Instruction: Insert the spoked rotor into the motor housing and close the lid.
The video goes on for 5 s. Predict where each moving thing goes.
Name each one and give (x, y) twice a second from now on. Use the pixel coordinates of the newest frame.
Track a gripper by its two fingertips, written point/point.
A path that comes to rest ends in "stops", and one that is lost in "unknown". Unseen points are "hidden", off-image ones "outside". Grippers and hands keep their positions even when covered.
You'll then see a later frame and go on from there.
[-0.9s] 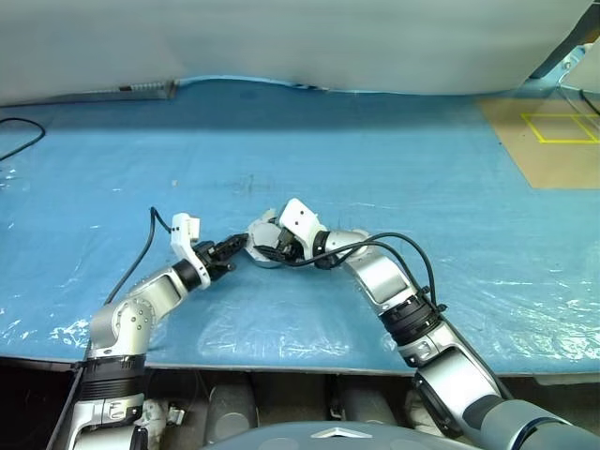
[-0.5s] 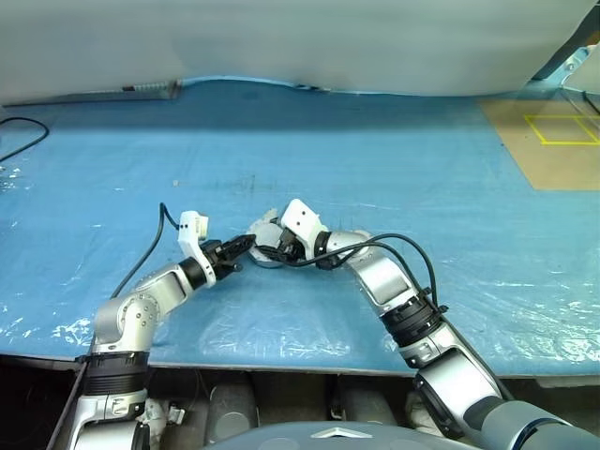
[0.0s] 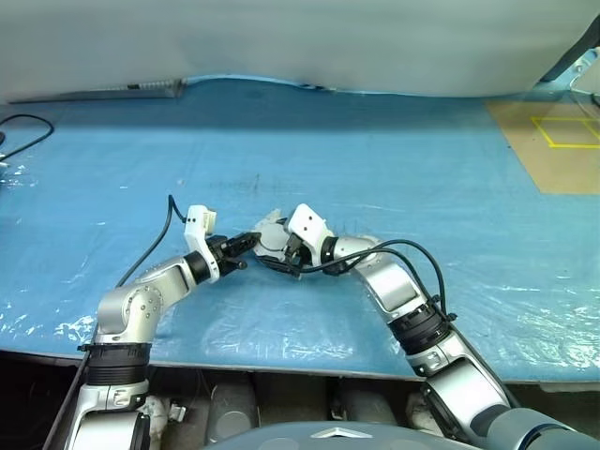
round grey motor housing with lid: (275, 243) (297, 243) (317, 245) (310, 242) (302, 240) (297, 238) (297, 237) (300, 236) (303, 237) (307, 238) (313, 239)
left gripper: (261, 234)/(258, 240) (266, 241)/(263, 245) (271, 246)/(267, 249) (271, 238)/(267, 242) (271, 230)/(267, 235) (275, 228)/(271, 233) (282, 232)/(279, 236) (286, 229)/(282, 234) (289, 229)/(285, 233) (295, 230)/(292, 234) (299, 232)/(295, 236)
right gripper: (256, 257)/(279, 221) (278, 252)/(304, 222) (297, 247)/(325, 222) (291, 250)/(316, 221) (285, 252)/(307, 219) (280, 253)/(300, 217) (280, 251)/(301, 216) (282, 249)/(304, 215) (282, 241)/(305, 214) (277, 232)/(300, 205) (302, 212)/(329, 200)

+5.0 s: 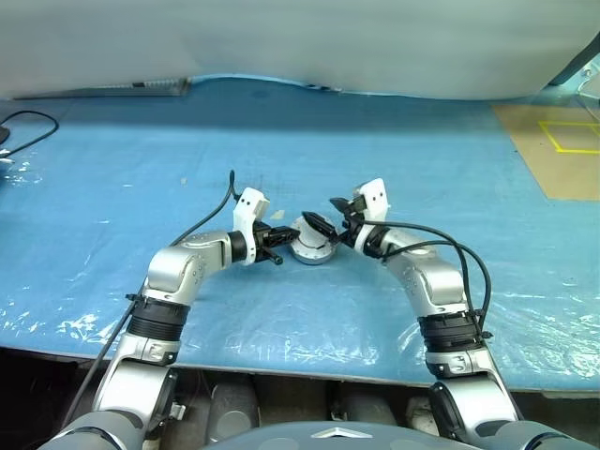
round grey motor housing with lid: (313, 239) (314, 240) (315, 241) (316, 242) (303, 230) (290, 218) (275, 211) (270, 214) (253, 210) (247, 188) (246, 185)
left gripper: (299, 232)/(295, 236) (300, 232)/(296, 237) (300, 232)/(297, 237) (301, 233)/(297, 237) (288, 221)/(286, 233) (275, 210)/(275, 228) (269, 202)/(269, 227) (277, 198)/(276, 224) (260, 194)/(259, 219) (254, 175)/(252, 195) (260, 168)/(252, 189)
right gripper: (302, 212)/(329, 200) (312, 221)/(331, 216) (323, 231)/(334, 233) (331, 238)/(336, 247) (318, 227)/(322, 237) (305, 215)/(309, 226) (292, 207)/(295, 219) (288, 211)/(293, 221) (298, 204)/(303, 210) (297, 220)/(326, 201) (304, 234)/(333, 217)

